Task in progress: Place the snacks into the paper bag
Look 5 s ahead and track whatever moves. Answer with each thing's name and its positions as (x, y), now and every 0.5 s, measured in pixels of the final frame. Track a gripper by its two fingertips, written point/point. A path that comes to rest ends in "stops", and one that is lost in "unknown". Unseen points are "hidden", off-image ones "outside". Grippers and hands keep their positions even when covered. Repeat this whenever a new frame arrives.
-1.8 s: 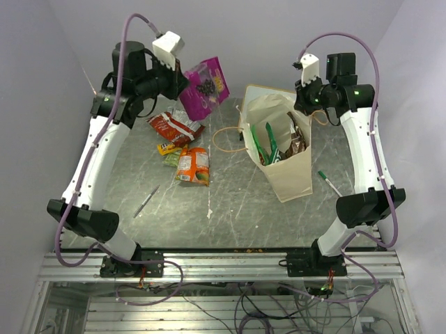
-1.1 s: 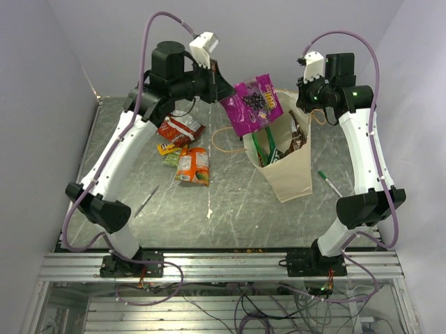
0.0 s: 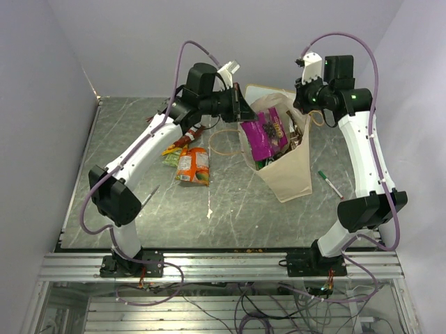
purple snack bag: (266, 134) (268, 135) (268, 138) (264, 144) stops
red chip bag: (176, 127) (176, 127) (176, 127) (176, 127) (176, 127) (176, 127) (176, 127) (176, 127) (177, 127) (179, 127) (171, 111)
robot's left gripper: (259, 117)/(259, 117) (261, 115)/(262, 115) (267, 113)/(268, 113) (271, 116)/(273, 116) (265, 106)/(273, 109) (210, 97)/(226, 110) (146, 99)/(166, 103) (140, 121)/(157, 118) (148, 127)/(162, 120) (156, 129)/(163, 125) (161, 119)/(162, 119)

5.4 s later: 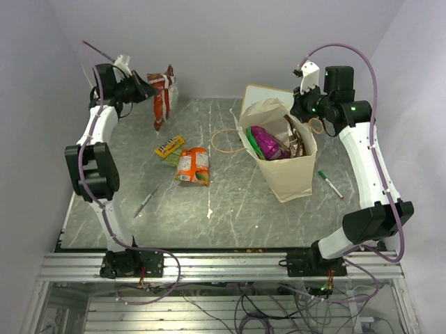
red chip bag: (164, 95) (181, 77) (222, 80) (259, 103) (275, 125) (278, 130) (281, 135) (282, 137) (280, 140) (283, 143) (286, 147)
robot's left gripper: (159, 91)/(159, 91) (173, 76)/(174, 76) (214, 62)/(215, 62) (268, 104)/(268, 104) (272, 117)/(272, 117) (279, 123)/(279, 123) (283, 129)/(283, 129) (282, 136)/(282, 136) (271, 140)/(273, 138) (296, 152)/(299, 152) (298, 153)/(306, 154)
robot's right gripper: (291, 111)/(291, 111) (289, 112)/(289, 112) (289, 110)/(289, 110) (288, 110)/(288, 110) (291, 109)/(291, 109) (299, 107)/(299, 107) stops

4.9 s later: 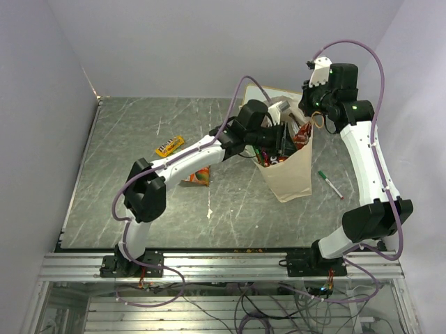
robot's left gripper: (298, 157)/(304, 157) (292, 142)/(306, 149) (294, 120)/(308, 127) (295, 142)/(296, 142) (289, 160)/(291, 161) (282, 135)/(295, 145) (238, 102)/(252, 116) (183, 134)/(199, 141) (177, 164)/(192, 170) (176, 173)/(189, 178) (182, 176)/(185, 177)

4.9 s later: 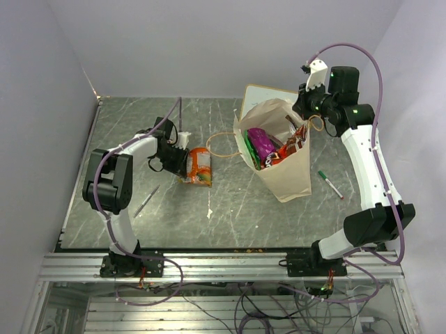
orange snack bag: (197, 167) (193, 153) (194, 114) (232, 110) (257, 123) (268, 142) (265, 143) stops
robot's left gripper: (181, 176)/(186, 178) (184, 163)/(185, 163) (181, 120)/(181, 121) (220, 109)/(221, 109) (252, 134)/(253, 134) (269, 149)/(270, 151) (258, 134)/(270, 154) (210, 98)/(229, 118) (159, 112)/(180, 122) (162, 135)/(179, 144) (163, 142)/(178, 149)

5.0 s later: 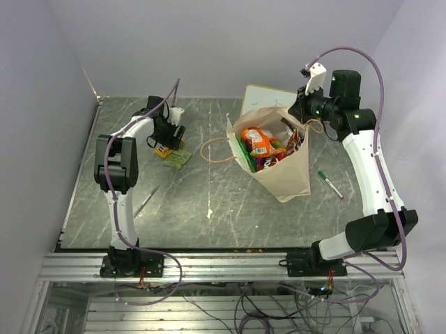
yellow candy packet: (170, 147) (171, 144) (172, 122) (184, 101) (234, 108) (264, 133) (275, 140) stops
robot's left gripper: (164, 142)/(178, 150) (168, 145)/(174, 148) (168, 121)/(173, 124) (177, 97)/(182, 100) (235, 106)/(238, 111) (271, 137)/(274, 142) (274, 131)/(280, 140) (265, 118)/(276, 134) (227, 113)/(242, 134) (168, 119)/(187, 130) (159, 154)/(177, 161)

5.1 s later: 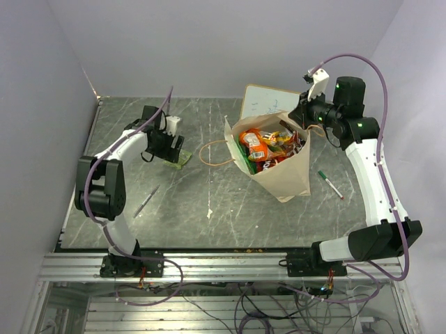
small light green packet: (177, 158) (177, 158) (177, 158) (178, 158) (178, 159) hidden (203, 102) (255, 119) (278, 129) (276, 133) (275, 134)
robot's left gripper: (160, 155)/(177, 162) (164, 156)/(180, 164) (173, 156)/(186, 164) (173, 160)/(183, 167) (174, 163)/(180, 168) (172, 144)/(178, 148) (195, 107)/(200, 113) (251, 125)/(254, 132) (271, 134)/(274, 140) (266, 135)/(271, 144) (263, 128)/(272, 146)

